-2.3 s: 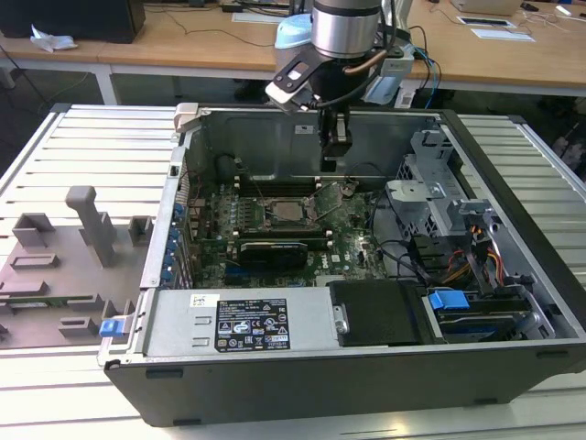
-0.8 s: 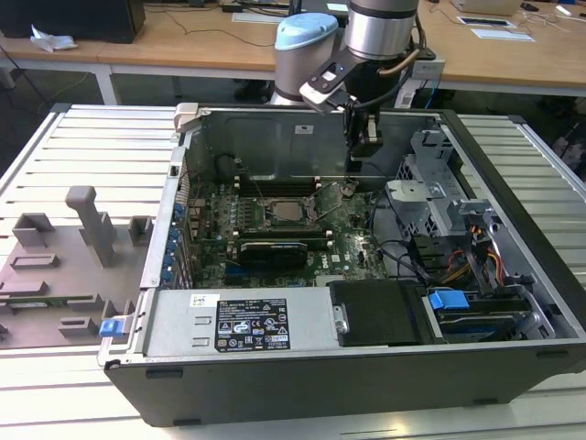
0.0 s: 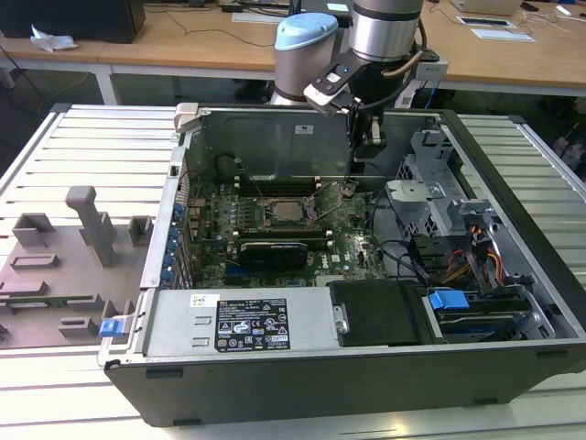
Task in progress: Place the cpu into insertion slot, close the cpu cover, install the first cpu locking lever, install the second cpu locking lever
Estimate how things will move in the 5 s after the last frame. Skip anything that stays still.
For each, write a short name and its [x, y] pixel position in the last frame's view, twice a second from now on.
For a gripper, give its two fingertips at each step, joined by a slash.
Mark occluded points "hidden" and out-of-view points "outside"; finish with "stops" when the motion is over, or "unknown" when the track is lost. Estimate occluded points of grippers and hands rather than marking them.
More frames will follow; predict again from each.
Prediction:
gripper: [354, 173]/[354, 173] [354, 174]/[354, 174] [355, 176]/[355, 175] [355, 177]/[355, 177] [355, 179]/[355, 179] [354, 182]/[354, 182] [354, 184]/[354, 184] [355, 186]/[354, 186] [355, 187]/[355, 187] [355, 190]/[354, 189] [354, 193]/[354, 193]

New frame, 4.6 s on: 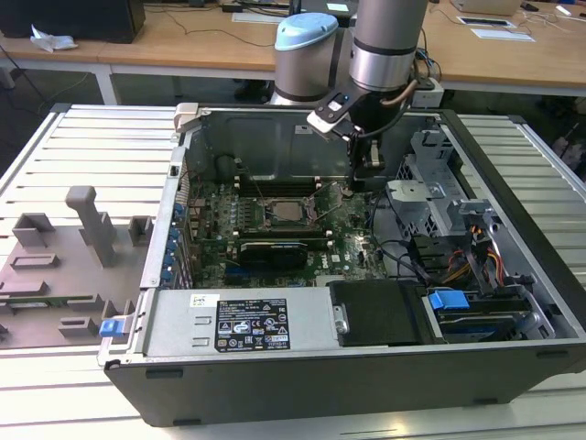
metal CPU socket cover: [326, 201] [326, 200] [325, 200] [323, 199] [320, 198] [315, 196] [311, 195] [304, 197] [294, 203] [287, 211] [287, 212]
gripper: [354, 190]/[354, 190] [354, 193]/[354, 193] [348, 194]/[348, 194] [347, 194]/[347, 194] [341, 194]/[341, 194] [333, 194]/[333, 194] [328, 194]/[328, 194] [323, 194]/[323, 194] [317, 194]/[317, 194] [315, 194]/[314, 194] [299, 199]/[299, 199]

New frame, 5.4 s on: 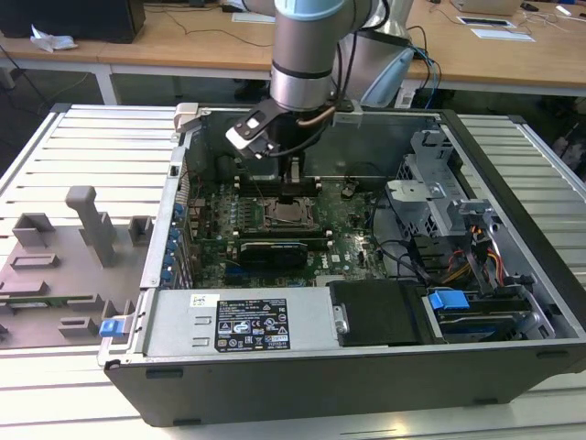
gripper: [284, 204]/[284, 204] [273, 210]/[273, 210] [271, 212]/[271, 212] [271, 212]/[271, 211] [280, 209]/[280, 209] [292, 209]/[292, 209] [293, 198]/[293, 197] [295, 184]/[295, 184] [295, 180]/[295, 179] stops

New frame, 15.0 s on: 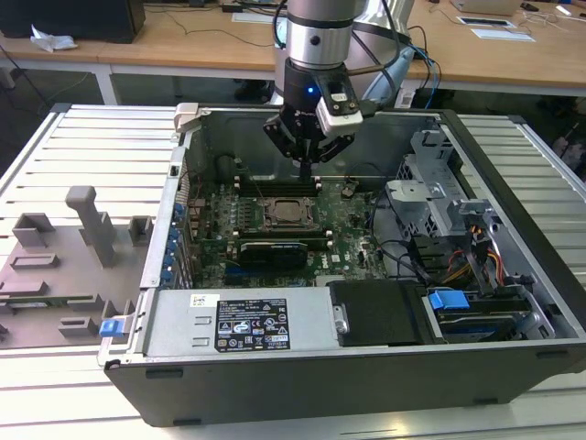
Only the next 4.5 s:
gripper: [305, 182]/[304, 182] [305, 182]/[305, 182] [305, 182]/[305, 182] [306, 180]/[305, 180] [306, 179]/[305, 179] [306, 179]/[305, 179] [302, 179]/[301, 179] [293, 179]/[293, 179] [278, 179]/[277, 179] [260, 182]/[260, 182]

